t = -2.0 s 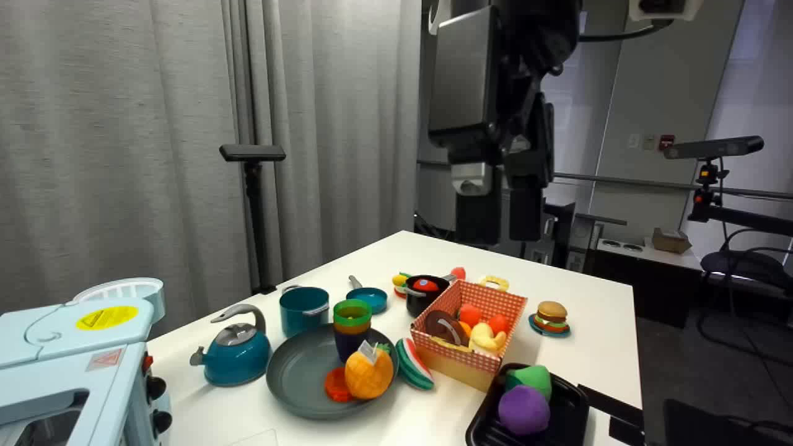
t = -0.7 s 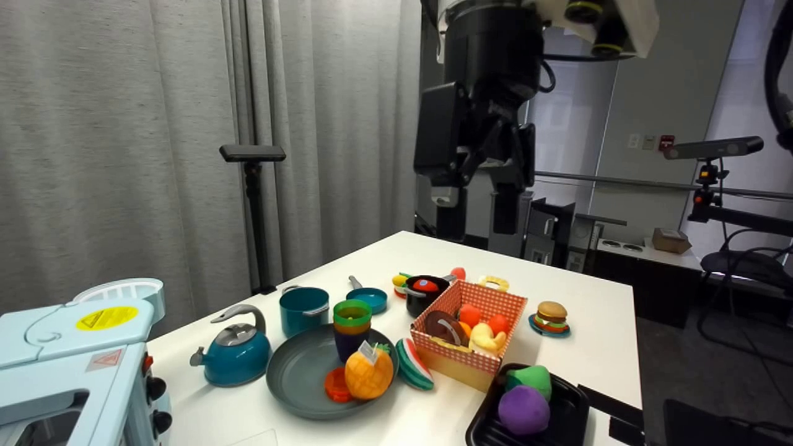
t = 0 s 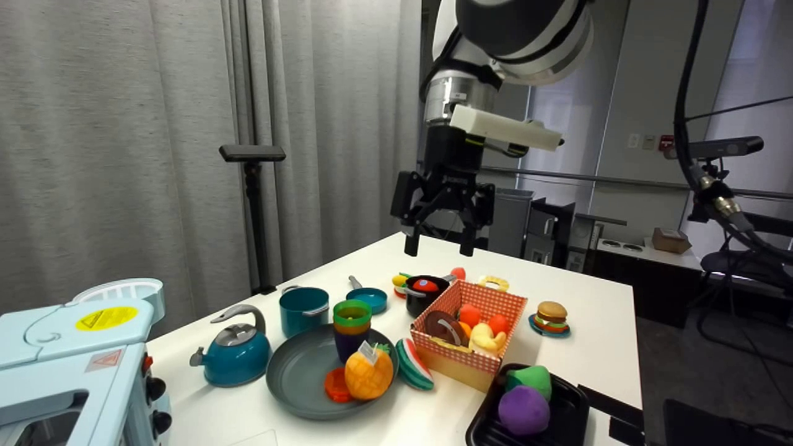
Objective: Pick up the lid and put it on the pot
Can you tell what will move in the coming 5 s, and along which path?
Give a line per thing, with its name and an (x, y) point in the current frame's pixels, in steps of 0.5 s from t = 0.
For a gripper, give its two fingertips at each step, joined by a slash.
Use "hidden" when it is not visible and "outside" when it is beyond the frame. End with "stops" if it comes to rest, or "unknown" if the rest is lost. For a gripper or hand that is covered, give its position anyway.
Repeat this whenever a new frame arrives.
gripper: (465, 254)/(415, 254) (486, 256)/(443, 266) (494, 248)/(451, 260) (493, 250)/(448, 262) (485, 262)/(444, 272) (473, 293)/(435, 304) (459, 305)/(422, 319) (459, 305)/(426, 323) (466, 297)/(436, 317) (464, 304)/(434, 323) (476, 309)/(446, 326)

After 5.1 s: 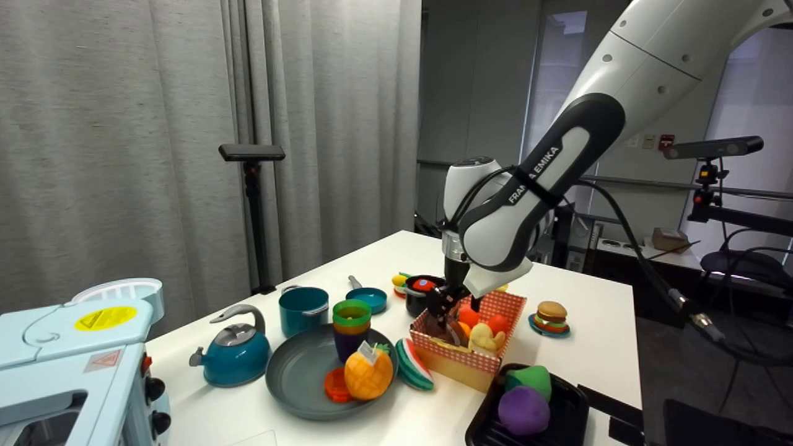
glass pot lid: (446, 332) (441, 338) (439, 342) (436, 344) (444, 345) (452, 338) (457, 311) (463, 285) (457, 257) (437, 252) (430, 271)
red checkered basket: (468, 334) (463, 344) (462, 349) (460, 348) (460, 348) (463, 346) (465, 344) stops
plush watermelon slice: (414, 364) (407, 371) stops
plush banana: (481, 341) (478, 347) (477, 353) (476, 352) (480, 350) (482, 345) (476, 342) (470, 339) (454, 347) stops
gripper: (473, 310)/(443, 326) (449, 324)/(417, 341) (443, 328)/(411, 345) (444, 335)/(413, 353) (444, 342)/(426, 352) (463, 329)/(457, 332) (467, 329)/(461, 331) (469, 288)/(463, 290) (462, 246)/(456, 247) (438, 239)/(432, 239) (431, 268)/(425, 268)

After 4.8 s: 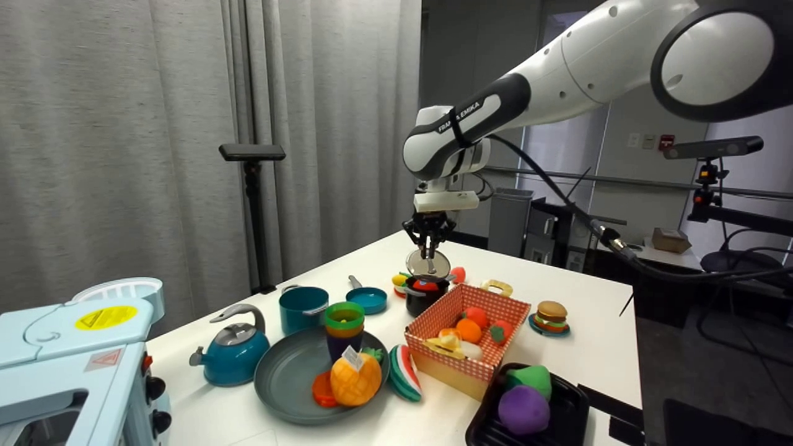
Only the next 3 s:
glass pot lid: (429, 265) (432, 279) stops
gripper: (432, 256)/(426, 257) (437, 272)/(431, 273) (438, 266)/(432, 266) (435, 276)/(429, 276) (440, 281)/(433, 280) (426, 276)/(420, 275) (429, 255)/(418, 254)

